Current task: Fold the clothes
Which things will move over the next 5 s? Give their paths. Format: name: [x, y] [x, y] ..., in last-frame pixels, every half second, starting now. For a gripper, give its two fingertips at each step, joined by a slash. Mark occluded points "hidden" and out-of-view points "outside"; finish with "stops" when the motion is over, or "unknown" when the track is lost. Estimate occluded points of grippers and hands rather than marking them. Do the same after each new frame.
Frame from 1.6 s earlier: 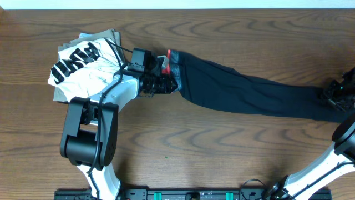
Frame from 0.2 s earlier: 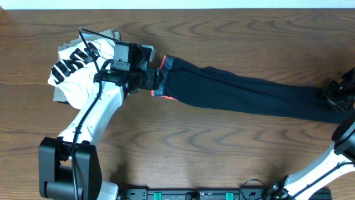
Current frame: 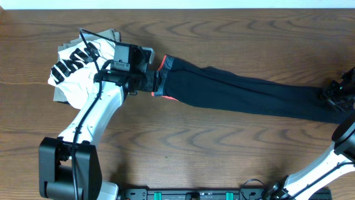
dark leggings with red waistband: [246, 93] [246, 93] [246, 93] [247, 94] [248, 94] [248, 94] [244, 93] [251, 95] [265, 97] [262, 97] [254, 95]
robot's left gripper: [148, 76]/[162, 79] [165, 96]/[175, 95] [163, 77]/[174, 76] [162, 78]/[173, 78] stops
robot's right gripper: [319, 98]/[327, 104] [319, 98]/[326, 104] [318, 99]/[325, 105] [346, 94]/outside [353, 110]/outside [341, 103]/[352, 115] [336, 104]/[336, 104] outside outside [295, 77]/[295, 77] [273, 85]/[273, 85]

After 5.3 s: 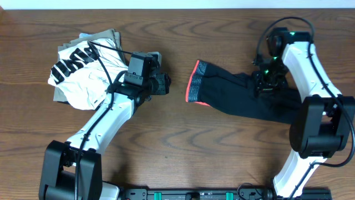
robot's right gripper: [257, 96]/[261, 96] [264, 94]/[269, 94] [262, 97]/[270, 97] [235, 96]/[246, 95] [235, 103]/[242, 103] [237, 102]/[243, 101] [236, 98]/[246, 97] [230, 96]/[242, 93] [232, 95]/[246, 92] [234, 107]/[247, 104] [241, 105]/[241, 105]

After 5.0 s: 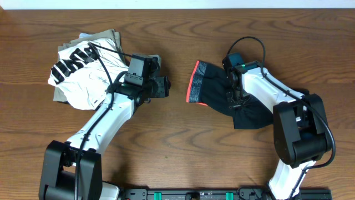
dark leggings with red waistband: [251, 98] [250, 96] [248, 96] [248, 96] [248, 96] [248, 96] [248, 96] [248, 96] [246, 93] [243, 94] [240, 94]
robot's left gripper: [159, 83]/[171, 84] [159, 83]/[171, 84] [159, 83]/[171, 84] [163, 87]/[176, 88] [193, 100]/[205, 99] [194, 105]/[206, 97] [200, 98]/[210, 89] [201, 97]/[208, 90] [199, 86]/[199, 86] [206, 80]/[206, 80] [199, 91]/[205, 93]
robot's right gripper: [241, 105]/[241, 105] [251, 84]/[251, 84] [254, 80]/[256, 80] [244, 80]/[268, 81] [244, 83]/[268, 83] [244, 89]/[268, 88] stops

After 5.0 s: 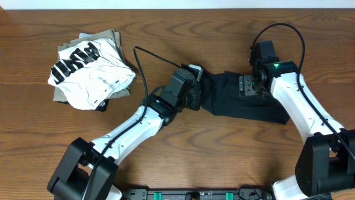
dark leggings with red waistband: [240, 94] [241, 94] [237, 95] [237, 95] [237, 95] [237, 95] [237, 95] [283, 98] [314, 86] [297, 54] [278, 49]
robot's left gripper: [199, 91]/[205, 93] [190, 92]/[196, 94] [181, 91]/[189, 93] stops
robot's right gripper: [245, 90]/[268, 89] [251, 90]/[263, 89] [256, 90]/[270, 91] [272, 89]/[289, 95] [283, 95]/[298, 106] [279, 99]/[293, 110] [279, 102]/[280, 102] [347, 86]/[347, 86] outside [340, 1]/[341, 1] outside

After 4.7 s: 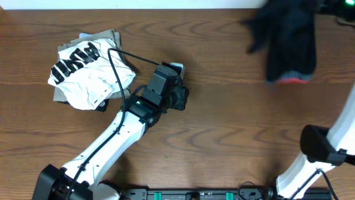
dark leggings with red waistband: [286, 38] [273, 57] [260, 75] [246, 83] [214, 64] [182, 45] [175, 44] [185, 53] [196, 63] [226, 82] [248, 98]
robot's left gripper: [181, 90]/[190, 93] [181, 91]/[190, 93] [180, 92]/[190, 94] [179, 92]/[189, 95] [158, 82]/[168, 83] [143, 78]/[153, 77] [107, 72]/[116, 68] [106, 71]/[115, 68] [106, 71]/[116, 68] [110, 71]/[119, 68] [113, 72]/[124, 68]
robot's right gripper: outside outside [259, 44]/[260, 44] [267, 50]/[267, 50] [241, 35]/[241, 35] [184, 7]/[184, 7] outside [159, 12]/[159, 12] [205, 23]/[205, 23] [265, 47]/[265, 48] [287, 74]/[287, 74]

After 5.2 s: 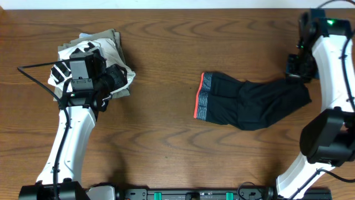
dark leggings with red waistband: [250, 102] [260, 102] [248, 101] [236, 101] [229, 102] [226, 102] stops
robot's left gripper: [115, 72]/[125, 68] [115, 72]/[126, 68] [116, 73]/[126, 70] [116, 76]/[126, 72] [116, 76]/[126, 72] [116, 76]/[126, 72] [116, 76]/[126, 72] [116, 76]/[126, 72] [128, 70]/[138, 68] [195, 77]/[205, 80] [212, 92]/[221, 96]
robot's right gripper: [298, 82]/[298, 82] [312, 83]/[313, 83] [276, 77]/[276, 77] [225, 87]/[226, 87] [204, 102]/[207, 100] [201, 86]/[222, 77] [213, 102]/[216, 101] [199, 116]/[201, 116] [214, 75]/[222, 72] [242, 82]/[246, 82] [237, 90]/[242, 89]

